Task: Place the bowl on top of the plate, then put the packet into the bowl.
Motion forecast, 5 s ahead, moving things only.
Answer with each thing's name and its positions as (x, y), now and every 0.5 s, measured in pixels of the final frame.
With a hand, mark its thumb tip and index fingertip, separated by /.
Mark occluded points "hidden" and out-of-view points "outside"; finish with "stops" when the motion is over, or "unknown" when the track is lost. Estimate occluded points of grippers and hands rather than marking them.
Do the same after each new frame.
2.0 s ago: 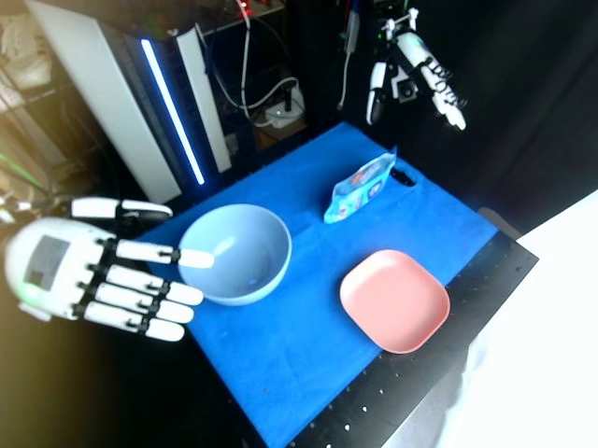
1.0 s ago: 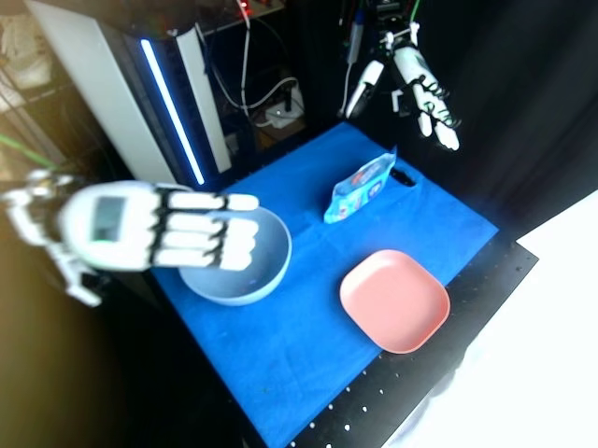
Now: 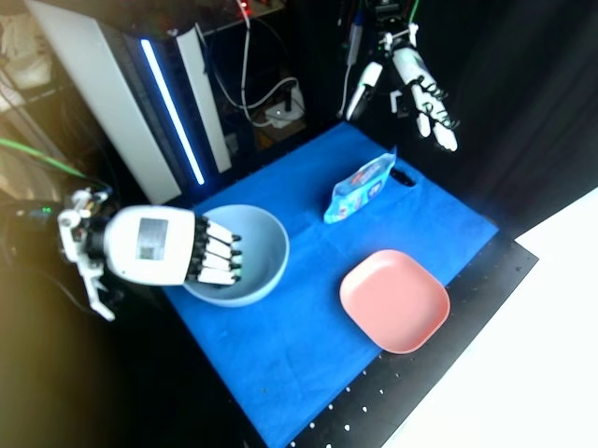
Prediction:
light blue bowl: (232, 256) (223, 264) (240, 272) (293, 283) (340, 288) (381, 284) (396, 282) (398, 280) stops
left robot hand: (203, 221)/(239, 239) (219, 209)/(242, 236) (234, 207)/(259, 227) (292, 210)/(311, 235) (342, 211)/(355, 238) (379, 211)/(386, 234) (391, 212)/(397, 235) (393, 211)/(410, 236) (384, 207)/(426, 235) (377, 212)/(423, 236) (329, 179)/(418, 213)

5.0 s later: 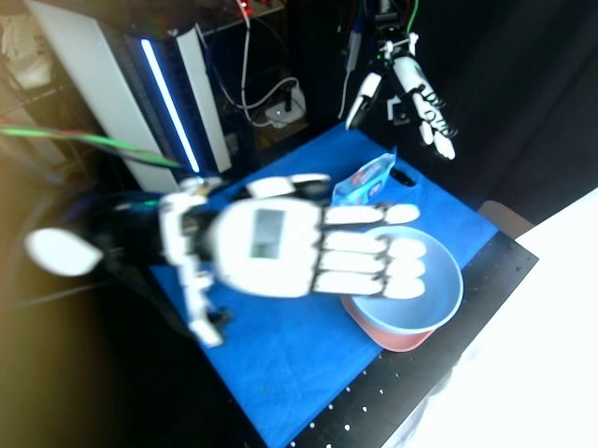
blue wet wipes packet: (361, 188) (361, 188) (361, 188) (370, 177) (381, 163) (392, 149) (412, 200) (417, 241) (403, 256) (400, 259) (400, 260)
left robot hand: (329, 179)/(418, 213) (256, 195)/(320, 237) (221, 196)/(271, 238) (215, 201)/(261, 244) (213, 208)/(258, 252) (211, 216)/(255, 261) (213, 224)/(256, 269) (217, 228)/(259, 274) (217, 229)/(258, 276) (195, 226)/(229, 275) (169, 222)/(193, 273)
right robot hand: (349, 128)/(429, 143) (351, 128)/(435, 142) (339, 153)/(419, 186) (352, 149)/(412, 186) (372, 137)/(409, 172) (392, 124)/(405, 158) (408, 172)/(425, 213) (410, 218)/(427, 257) (390, 217)/(484, 273) (373, 174)/(478, 209) (357, 122)/(454, 126)

